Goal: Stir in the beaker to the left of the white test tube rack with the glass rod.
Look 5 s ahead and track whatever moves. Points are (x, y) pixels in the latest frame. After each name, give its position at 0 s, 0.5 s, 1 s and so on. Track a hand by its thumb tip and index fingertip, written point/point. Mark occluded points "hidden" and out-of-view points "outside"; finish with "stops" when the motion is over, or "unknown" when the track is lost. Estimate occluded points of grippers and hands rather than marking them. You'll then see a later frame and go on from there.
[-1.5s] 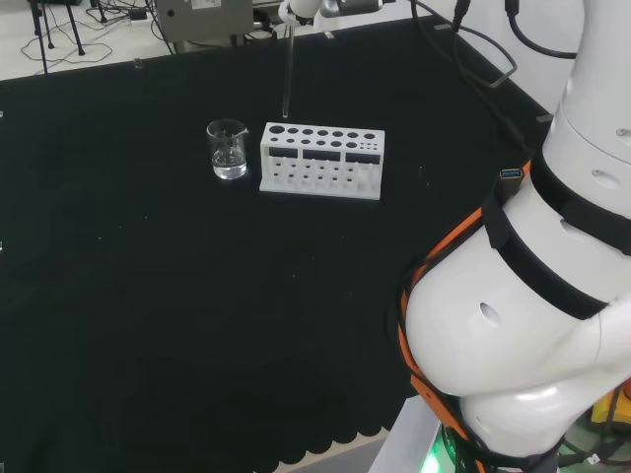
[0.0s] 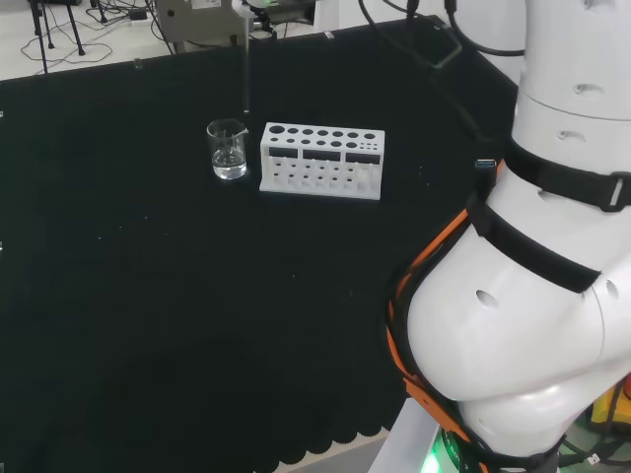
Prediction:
glass stirring rod: (246, 56) (231, 68) (230, 80) (232, 96) (234, 107) (223, 114) (217, 107) (232, 98) (240, 108) (229, 109) (223, 101)
robot hand: (248, 11)/(241, 7) (233, 24)/(225, 18) (231, 36)/(223, 30) (232, 53)/(224, 47) (234, 65)/(227, 60) (223, 73)/(215, 67) (217, 65)/(209, 59) (235, 55)/(227, 49) (245, 67)/(237, 61) (229, 67)/(221, 61) (222, 58)/(213, 52)

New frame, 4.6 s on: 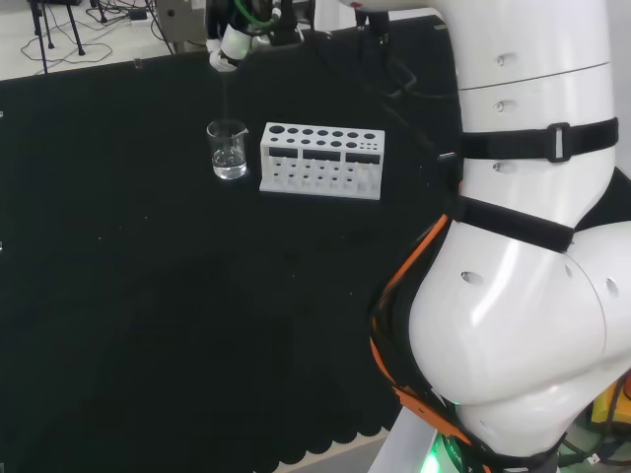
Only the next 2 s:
glass stirring rod: (226, 108) (222, 100) (238, 102) (230, 111) (209, 100)
robot hand: (225, 66)/(217, 60) (221, 56)/(212, 50) (238, 60)/(230, 54) (230, 70)/(222, 64) (205, 56)/(196, 50)

